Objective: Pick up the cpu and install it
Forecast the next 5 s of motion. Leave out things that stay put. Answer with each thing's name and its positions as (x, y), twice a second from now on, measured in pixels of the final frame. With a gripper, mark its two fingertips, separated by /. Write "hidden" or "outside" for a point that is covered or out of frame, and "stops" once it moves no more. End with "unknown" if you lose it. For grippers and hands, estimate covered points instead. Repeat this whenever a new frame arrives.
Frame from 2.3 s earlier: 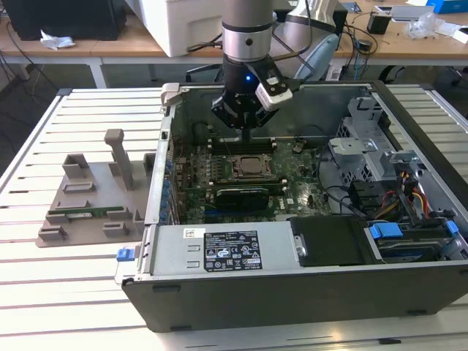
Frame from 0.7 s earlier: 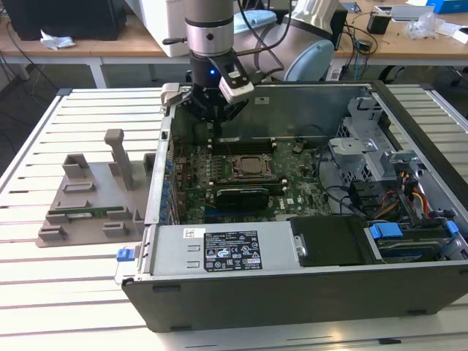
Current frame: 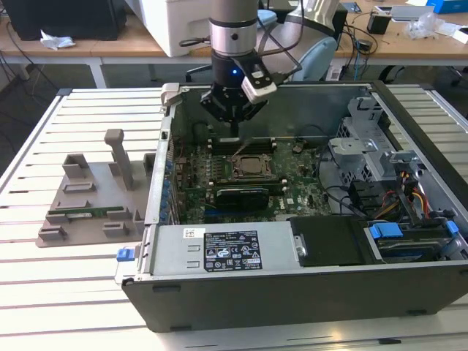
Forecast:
gripper: (233, 136)/(233, 136) (242, 136)/(242, 136) (242, 136)/(242, 136) (242, 135)/(242, 135) (242, 134)/(242, 134) (242, 134)/(242, 134) (241, 137)/(241, 137) (239, 141)/(239, 141) (238, 143)/(238, 143) stops

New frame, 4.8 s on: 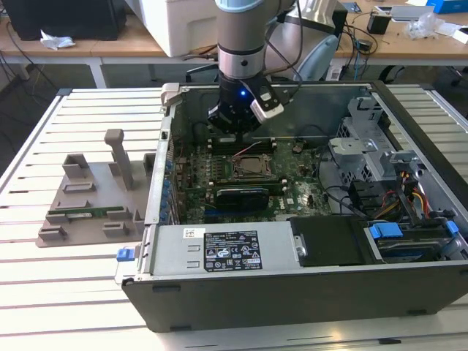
gripper: (238, 145)/(238, 145) (239, 145)/(239, 145) (243, 145)/(243, 145) (246, 146)/(246, 146) (246, 146)/(246, 146) (241, 146)/(241, 146) (241, 147)/(241, 147) (243, 148)/(242, 148) (245, 148)/(245, 148) (248, 148)/(248, 148) (251, 149)/(250, 149)

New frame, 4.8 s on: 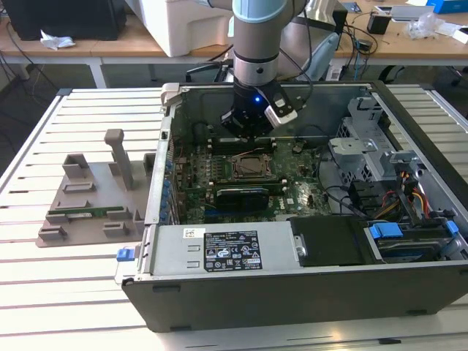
gripper: (249, 149)/(249, 149) (253, 149)/(253, 149) (254, 151)/(254, 151) (254, 152)/(254, 152) (255, 153)/(255, 153) (257, 154)/(257, 154) (257, 154)/(257, 154) (257, 154)/(257, 154) (257, 152)/(257, 152) (258, 154)/(258, 154) (259, 159)/(259, 159)

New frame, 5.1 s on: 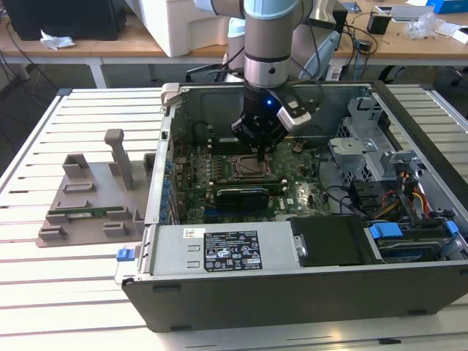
gripper: (259, 160)/(259, 160) (260, 159)/(260, 159) (261, 151)/(261, 151) (262, 146)/(261, 146) (262, 146)/(261, 146) (262, 146)/(261, 146) (261, 149)/(261, 149) (261, 155)/(260, 155) (258, 157)/(258, 157) (255, 164)/(255, 164) (250, 170)/(250, 170)

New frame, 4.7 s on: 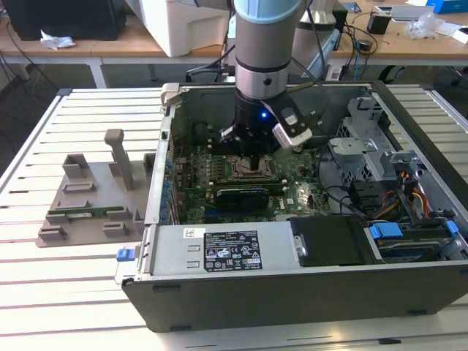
gripper: (253, 168)/(253, 168) (247, 172)/(247, 172) (238, 179)/(238, 179) (232, 179)/(232, 179) (229, 180)/(229, 180) (229, 177)/(228, 177) (228, 178)/(228, 178) (229, 172)/(229, 172) (238, 174)/(238, 174) (250, 170)/(250, 170) (252, 159)/(251, 159)

